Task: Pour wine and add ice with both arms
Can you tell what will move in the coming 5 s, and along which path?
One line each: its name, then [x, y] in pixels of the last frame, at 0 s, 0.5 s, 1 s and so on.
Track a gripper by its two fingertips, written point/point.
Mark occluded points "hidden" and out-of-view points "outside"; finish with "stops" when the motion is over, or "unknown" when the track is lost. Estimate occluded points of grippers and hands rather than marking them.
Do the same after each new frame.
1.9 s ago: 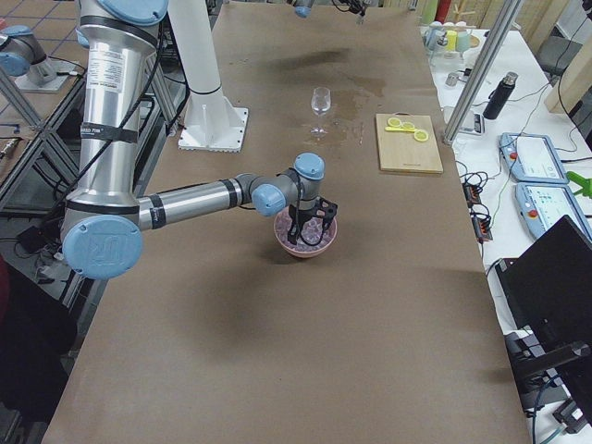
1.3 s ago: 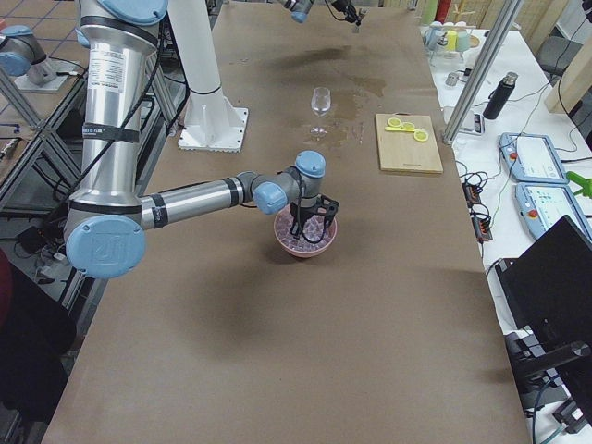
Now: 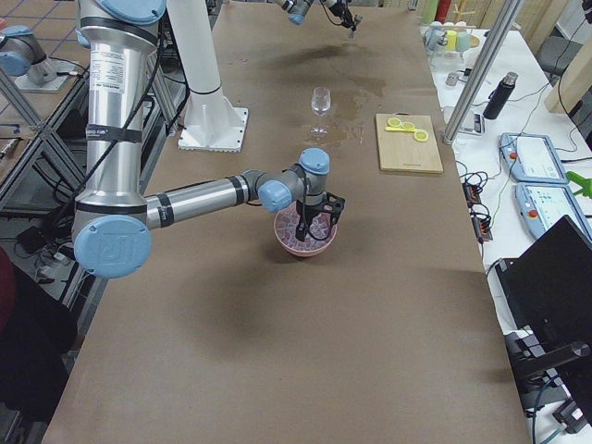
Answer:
clear ice cube: [302, 240] [305, 234] [308, 229] [312, 222] [324, 199] [336, 174] [347, 143] [356, 114] [347, 102] [338, 91] [333, 89]
metal jigger: [353, 28] [352, 30] [351, 33] [351, 35] [351, 35] [353, 37] [358, 42] [362, 46] stops
robot's right gripper: [308, 227]/[302, 242] [308, 231]/[304, 241] [311, 228]/[307, 238] [317, 215]/[313, 225] [325, 198]/[322, 209] [348, 162]/[346, 174] [365, 122]/[364, 134] [357, 105]/[358, 115] [346, 88]/[347, 98] [337, 83]/[339, 92] [327, 80]/[328, 89]

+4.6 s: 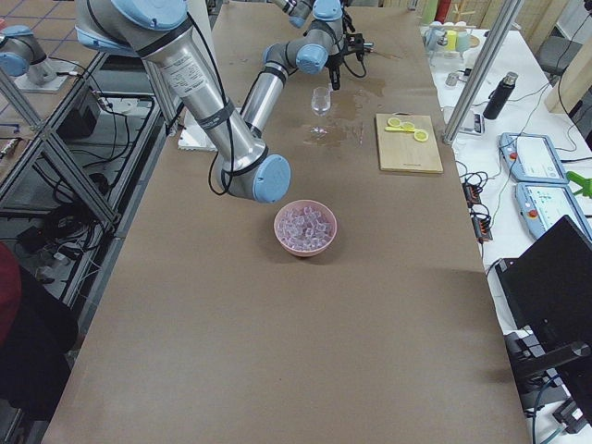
clear ice cube: [336, 89] [332, 89] [329, 89] [325, 91] [323, 102] [321, 108] [321, 108] hidden hidden [321, 108] [321, 108]
robot's left gripper: [353, 36]/[349, 44] [358, 32]/[354, 39] [365, 28]/[362, 35] [364, 24]/[362, 30] [361, 24]/[359, 31] [358, 23]/[357, 30] [356, 20]/[355, 28] [352, 16]/[352, 24] [343, 14]/[342, 21] [341, 10]/[339, 17] [341, 8]/[339, 15]
robot's right gripper: [335, 82]/[336, 91] [326, 81]/[327, 90] [324, 83]/[326, 91] [325, 83]/[326, 91] [325, 83]/[327, 92] [328, 78]/[330, 93] [343, 92]/[347, 107] [344, 121]/[348, 140] [350, 162]/[356, 183] [358, 204]/[364, 229] [351, 243]/[356, 272]

